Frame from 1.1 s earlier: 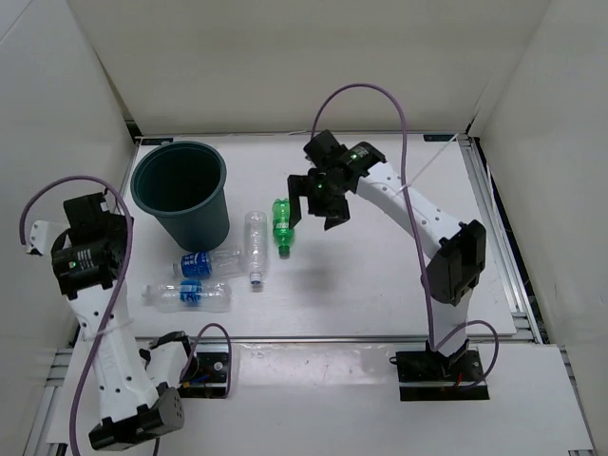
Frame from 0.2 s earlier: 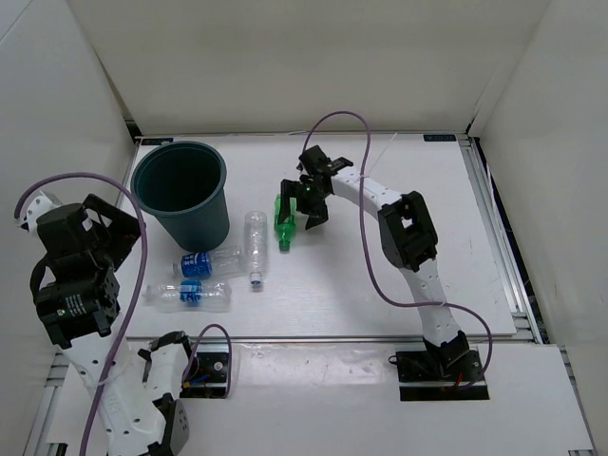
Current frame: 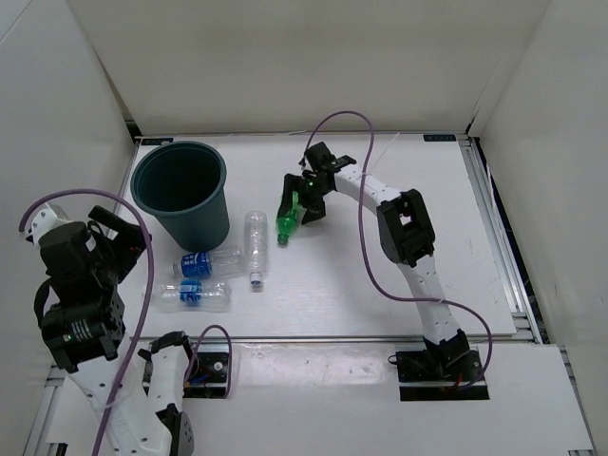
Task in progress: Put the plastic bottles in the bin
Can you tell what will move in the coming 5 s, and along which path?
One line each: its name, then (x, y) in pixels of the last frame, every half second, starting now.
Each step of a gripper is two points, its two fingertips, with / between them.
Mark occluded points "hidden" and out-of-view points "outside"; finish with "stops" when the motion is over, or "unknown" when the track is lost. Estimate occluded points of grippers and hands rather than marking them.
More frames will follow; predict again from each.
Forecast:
green plastic bottle: (289, 217) (302, 223) (252, 163) (194, 166) (192, 205) hidden hidden hidden hidden hidden hidden
clear unlabelled bottle: (256, 247) (256, 247) (256, 247) (256, 247) (256, 247) (256, 247) (256, 247) (271, 246) (249, 173) (199, 154) (173, 200)
robot's left gripper: (112, 261)/(139, 228) (124, 263)/(149, 233) (122, 258)/(148, 228) (125, 252)/(156, 226) (128, 260)/(159, 234) (133, 273)/(156, 241) (134, 282)/(157, 250) (128, 287)/(151, 254) (135, 287)/(156, 254) (145, 275)/(171, 246) (159, 290)/(175, 257)
robot's right gripper: (279, 217)/(301, 223) (289, 225)/(306, 230) (227, 152)/(243, 152) (188, 166)/(206, 161) (233, 124)/(264, 120) (259, 223)/(283, 227) (248, 229)/(271, 236) (261, 240)/(266, 243) (254, 132)/(263, 135) (181, 139)/(208, 127) (212, 130)/(249, 112)

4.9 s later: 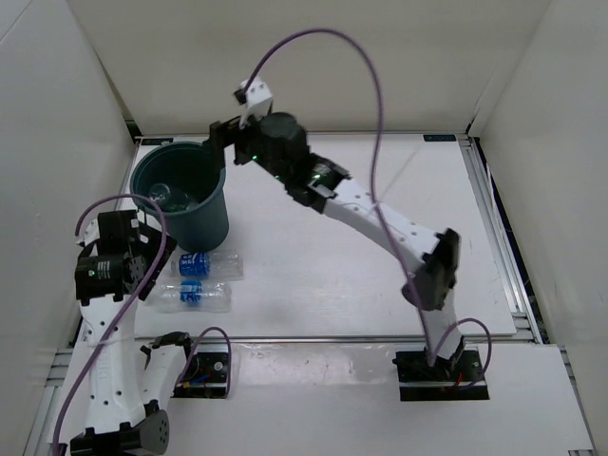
clear bottle with narrow blue label: (188, 294) (188, 294) (186, 297) (144, 255) (120, 180) (187, 173) stops
clear bottle with wide blue label: (207, 265) (207, 265) (207, 265) (207, 265) (207, 265) (207, 265) (207, 265) (207, 265) (207, 265) (209, 272) (181, 243)
robot's left gripper: (153, 281)/(172, 248) (179, 312)/(185, 278) (192, 309)/(196, 285) (167, 271)/(166, 250) (122, 184)/(131, 163) (125, 190)/(146, 157) (181, 297)/(181, 267) (199, 290)/(196, 262) (196, 279)/(193, 251) (198, 277)/(197, 261) (167, 255)/(169, 236)
robot's right gripper: (204, 143)/(238, 126) (243, 156)/(279, 134) (268, 182)/(301, 158) (275, 201)/(307, 176) (274, 209)/(304, 185) (287, 218)/(317, 195) (291, 224)/(322, 201) (294, 231)/(323, 206) (302, 234)/(332, 209) (301, 231)/(330, 209) (296, 233)/(324, 212)

